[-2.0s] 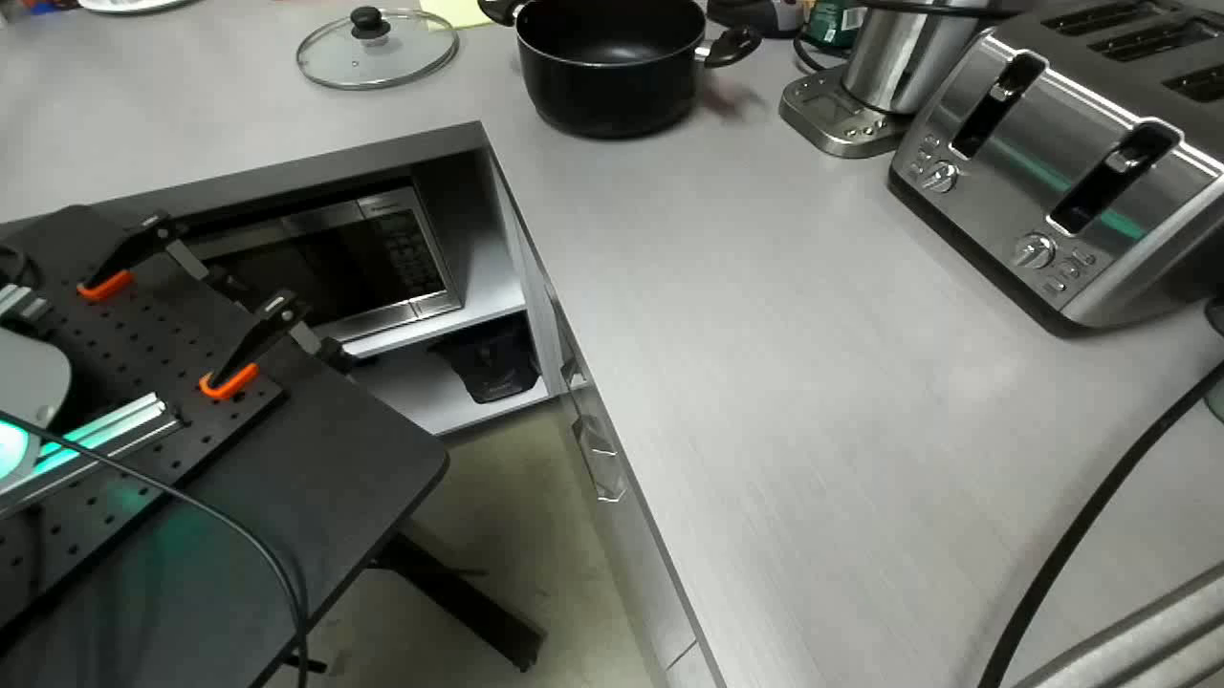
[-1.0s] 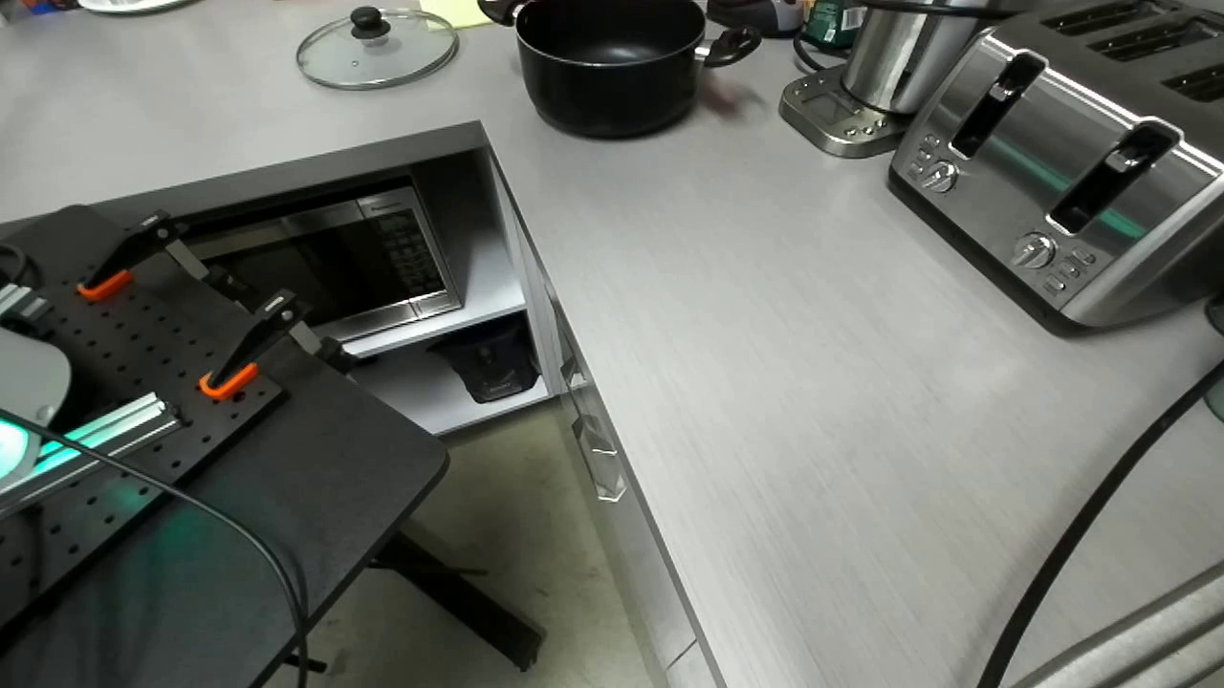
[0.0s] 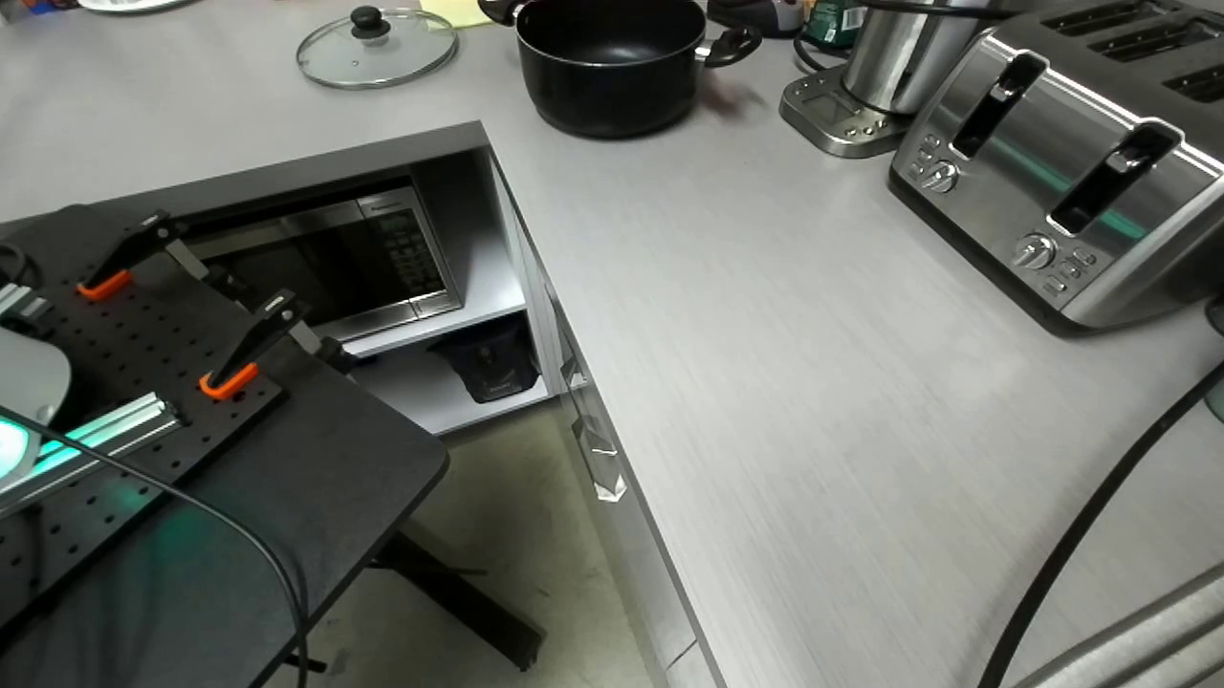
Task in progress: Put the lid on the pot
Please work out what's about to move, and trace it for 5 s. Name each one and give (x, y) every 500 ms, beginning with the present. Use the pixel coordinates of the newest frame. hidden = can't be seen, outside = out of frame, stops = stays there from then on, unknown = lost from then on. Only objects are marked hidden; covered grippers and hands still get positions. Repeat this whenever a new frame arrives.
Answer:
glass lid with black knob: (377, 48) (377, 48) (377, 48) (377, 48) (377, 48) (377, 48) (377, 48) (381, 46) (386, 43) (374, 26) (352, 2)

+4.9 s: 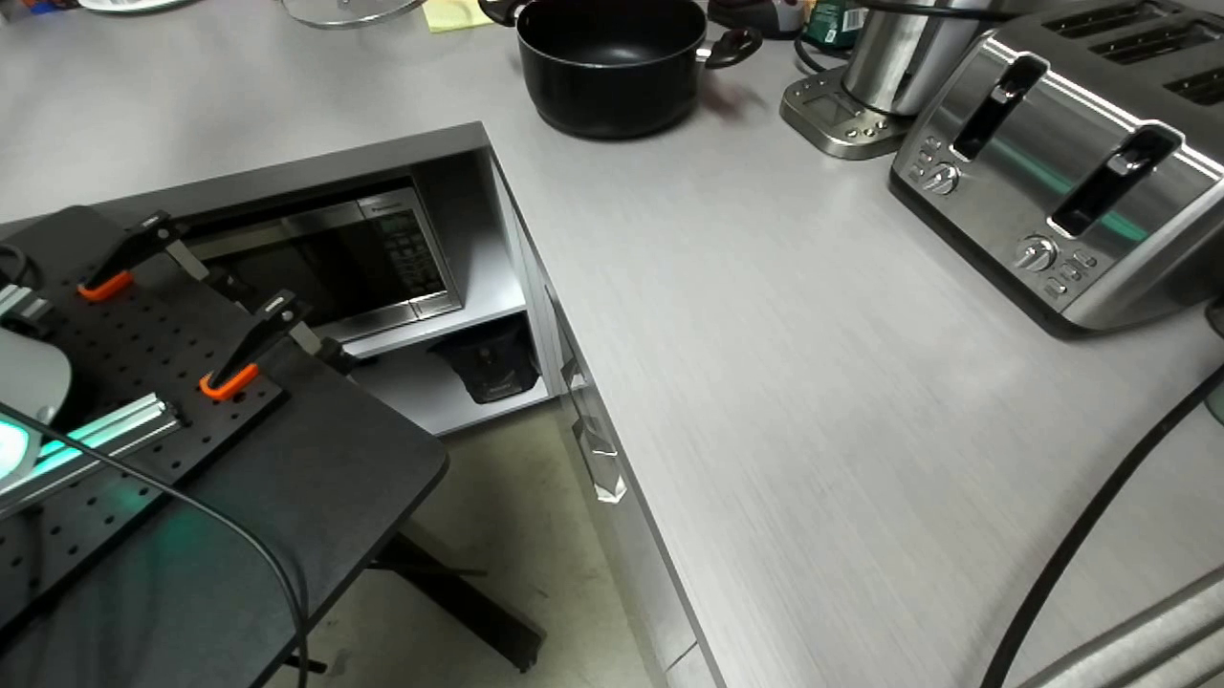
glass lid with black knob: (352, 2) hidden hidden hidden hidden hidden hidden (604, 10) (607, 14) (611, 20) (612, 23)

